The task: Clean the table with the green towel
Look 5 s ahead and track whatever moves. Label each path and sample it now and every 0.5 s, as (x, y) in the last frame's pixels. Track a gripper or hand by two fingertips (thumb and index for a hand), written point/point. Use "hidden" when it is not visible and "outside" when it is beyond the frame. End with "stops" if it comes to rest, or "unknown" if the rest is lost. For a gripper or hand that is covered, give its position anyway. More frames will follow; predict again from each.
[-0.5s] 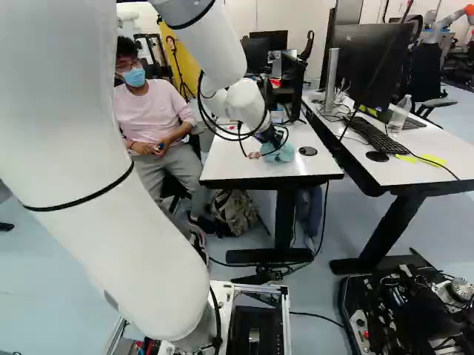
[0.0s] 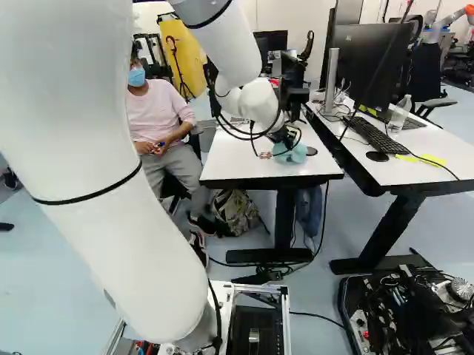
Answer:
green towel: (290, 152) (303, 153) (315, 154) (315, 155) (313, 158) stops
human hand on the left: (157, 146)/(159, 151) outside outside (188, 121)/(192, 124) (220, 113)/(225, 112) (220, 113)/(226, 111) (220, 114)/(226, 112) outside outside outside outside
human hand on the right: (159, 143)/(156, 151) (160, 143)/(157, 150) (161, 142)/(158, 149) (164, 145)/(164, 151) (164, 144)/(166, 150) (165, 144)/(167, 150) (165, 145)/(167, 151) (166, 144)/(167, 151) outside outside outside
robot's right gripper: (288, 155)/(291, 155) (301, 155)/(304, 155) (314, 155)/(317, 156) (313, 155)/(321, 157) (301, 151)/(334, 158) (297, 150)/(330, 158) (284, 149)/(316, 156) (264, 149)/(294, 154) (238, 152)/(269, 155) (219, 157)/(251, 158) (209, 161)/(241, 161)

